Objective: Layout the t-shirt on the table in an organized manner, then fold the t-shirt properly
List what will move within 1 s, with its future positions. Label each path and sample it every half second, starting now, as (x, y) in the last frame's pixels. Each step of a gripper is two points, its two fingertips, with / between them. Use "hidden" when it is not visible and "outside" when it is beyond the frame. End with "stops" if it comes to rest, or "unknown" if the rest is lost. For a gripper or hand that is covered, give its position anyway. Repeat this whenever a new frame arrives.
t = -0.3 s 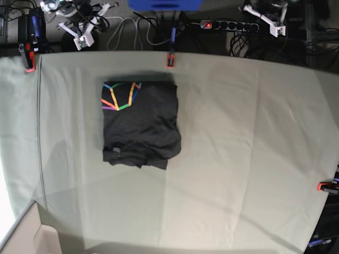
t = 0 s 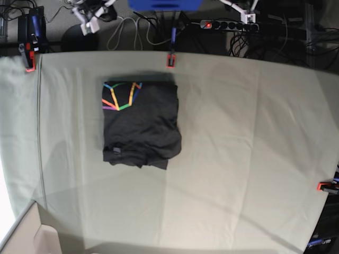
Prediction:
robot's left gripper: (229, 10)/(229, 10) (241, 22)/(241, 22) (234, 11)/(234, 11)
robot's right gripper: (115, 16)/(114, 16) (103, 7)/(102, 7) (103, 2)/(103, 2)

